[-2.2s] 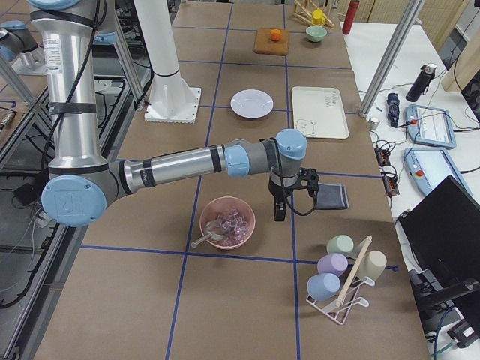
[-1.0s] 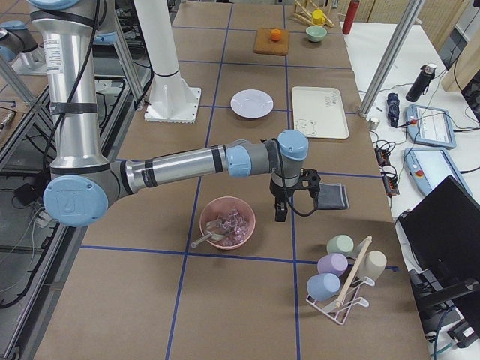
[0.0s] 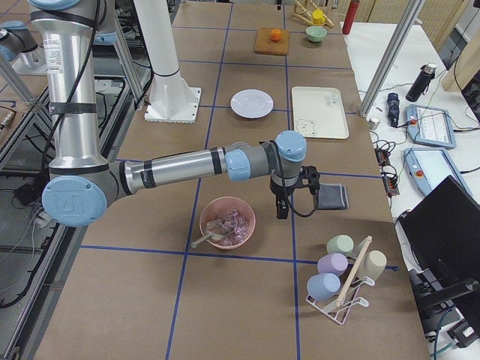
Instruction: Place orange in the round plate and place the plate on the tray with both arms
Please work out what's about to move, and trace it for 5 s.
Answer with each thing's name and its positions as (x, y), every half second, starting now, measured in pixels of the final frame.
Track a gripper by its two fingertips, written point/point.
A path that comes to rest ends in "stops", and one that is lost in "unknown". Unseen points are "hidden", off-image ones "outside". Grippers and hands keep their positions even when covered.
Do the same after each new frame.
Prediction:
orange: (275, 34) (275, 34) (275, 34) (275, 34) (275, 34) (275, 34) (275, 34) (279, 35) (283, 35) (276, 50) (266, 70)
robot's left gripper: (281, 2)/(280, 9) (281, 5)/(280, 13) (281, 18)/(280, 25) (280, 23)/(279, 31) (279, 26)/(278, 34) (279, 29)/(278, 36) (279, 30)/(278, 38) (279, 32)/(278, 38) (283, 32)/(284, 37) (282, 50)/(285, 55) (274, 67)/(278, 74)

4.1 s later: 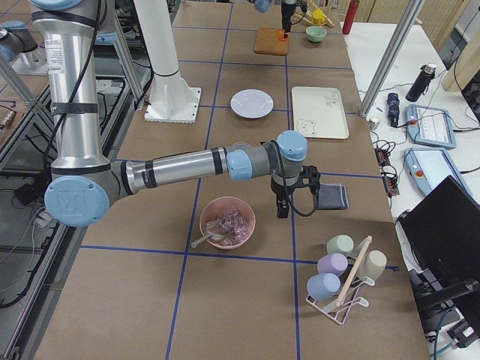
orange: (283, 35) (274, 55) (264, 75) (256, 91) (254, 96) (252, 102) (252, 103) (254, 104) (254, 104) (254, 104) hidden
robot's left gripper: (284, 33)/(286, 38) (280, 56)/(283, 61) (272, 71)/(276, 78) (258, 87)/(260, 96) (254, 97)/(256, 105) (253, 98)/(256, 107) (253, 98)/(255, 107) (253, 95)/(256, 105) (266, 65)/(269, 74) (278, 44)/(280, 53) (286, 30)/(287, 39)
robot's right gripper: (278, 193)/(280, 216) (277, 190)/(281, 213) (278, 187)/(281, 209) (277, 186)/(280, 208) (277, 186)/(280, 208) (277, 186)/(280, 207) (277, 186)/(280, 208) (278, 185)/(281, 207) (282, 166)/(283, 186) (277, 130)/(274, 147) (267, 104)/(260, 121)

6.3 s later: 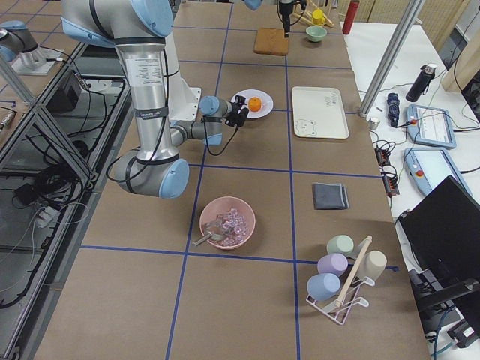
orange: (254, 104) (254, 104) (255, 104) (256, 102) (257, 101) (259, 97) (260, 94) (272, 94) (290, 96) (307, 98) (315, 101)
round white plate: (252, 103) (252, 103) (252, 103) (253, 102) (254, 101) (256, 98) (258, 95) (269, 95) (285, 97) (302, 98) (309, 101)
robot's right gripper: (246, 106)/(239, 122) (247, 102)/(241, 117) (248, 104)/(242, 119) (248, 106)/(244, 117) (247, 111)/(246, 113) (248, 107)/(247, 108) (250, 100)/(249, 101) (254, 97)/(254, 98) (270, 97)/(270, 98) (291, 100)/(291, 101) (300, 102)/(300, 102)

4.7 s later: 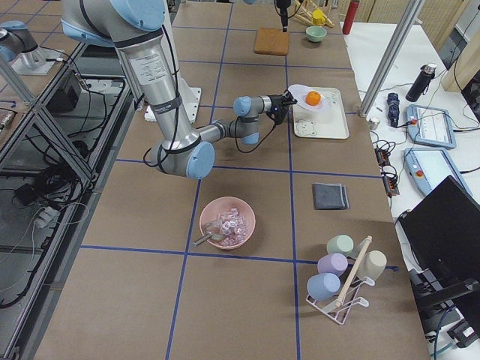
orange: (313, 98) (316, 102) (319, 105) stops
round white plate: (307, 98) (311, 103) (313, 107) stops
robot's left gripper: (285, 23)/(286, 32) (284, 23)/(285, 31) (284, 22)/(286, 30) (284, 20)/(286, 29) (285, 20)/(286, 28) (285, 20)/(286, 28) (286, 19)/(287, 27) (290, 15)/(288, 24) (293, 7)/(290, 17) (295, 1)/(291, 11) outside/(292, 6)
robot's right gripper: (296, 102)/(295, 102) (302, 102)/(301, 102) (303, 105)/(303, 105) (303, 105)/(302, 106) (304, 97)/(296, 111) (294, 90)/(286, 106) (279, 91)/(274, 108) (279, 103)/(278, 119) (283, 125)/(286, 141) (281, 155)/(287, 173) (277, 178)/(285, 199)

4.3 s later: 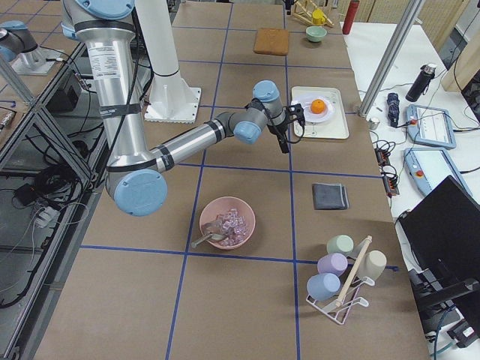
robot's left gripper: (294, 4)/(290, 13) outside/(292, 8) outside/(291, 4) outside/(289, 3) outside/(287, 4) outside/(277, 5) stops
robot's right gripper: (283, 141)/(287, 158) (279, 169)/(286, 189) (275, 183)/(284, 204) (273, 190)/(282, 211) (271, 195)/(279, 215) (278, 193)/(285, 214) (274, 199)/(282, 220) stops

